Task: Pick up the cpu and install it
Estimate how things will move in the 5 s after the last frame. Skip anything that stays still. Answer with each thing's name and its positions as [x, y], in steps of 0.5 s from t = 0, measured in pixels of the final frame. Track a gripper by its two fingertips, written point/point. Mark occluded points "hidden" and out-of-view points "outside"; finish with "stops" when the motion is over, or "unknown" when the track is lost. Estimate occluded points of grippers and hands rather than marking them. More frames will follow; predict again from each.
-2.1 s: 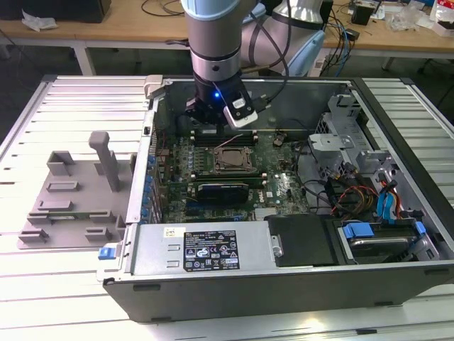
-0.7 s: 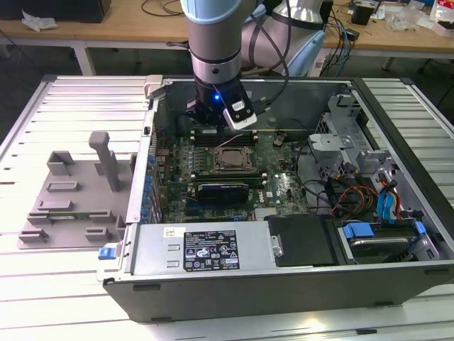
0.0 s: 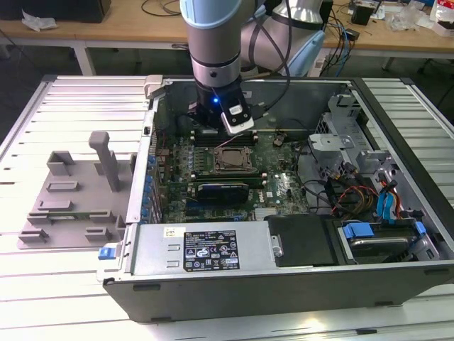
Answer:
gripper: [222, 138]/[222, 138] [225, 141]/[225, 141] [226, 140]/[226, 140] [228, 139]/[228, 139] [229, 139]/[228, 138] [229, 139]/[229, 139] [231, 140]/[231, 140] stops

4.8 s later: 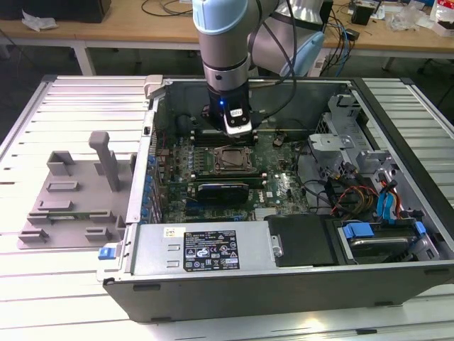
gripper: [234, 143]/[233, 143] [233, 143]/[233, 143] [234, 144]/[233, 144] [234, 146]/[234, 146] [234, 147]/[234, 147] [236, 147]/[236, 147] [236, 146]/[236, 146] [237, 142]/[237, 142] [237, 144]/[237, 144] [238, 151]/[238, 151] [238, 152]/[238, 152]

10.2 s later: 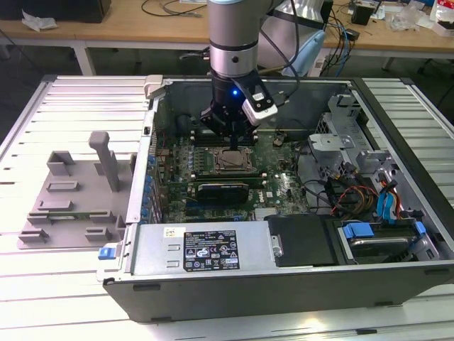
gripper: [234, 150]/[233, 150] [234, 151]/[234, 151] [234, 153]/[234, 153] [234, 155]/[234, 155] [235, 156]/[234, 156] [235, 159]/[235, 159] [235, 162]/[235, 162] [235, 163]/[235, 163] [235, 163]/[235, 163] [234, 165]/[234, 165] [231, 166]/[231, 166]

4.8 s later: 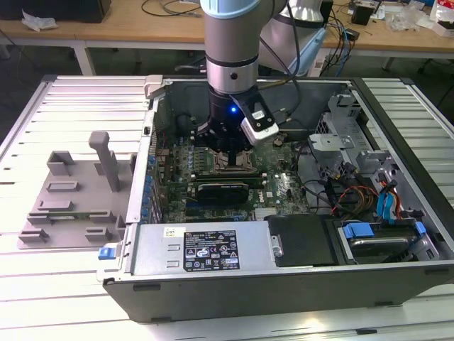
gripper: [232, 166]/[232, 166] [229, 166]/[229, 166] [226, 167]/[226, 167] [226, 167]/[225, 167] [225, 167]/[225, 167] [223, 170]/[223, 170] stops

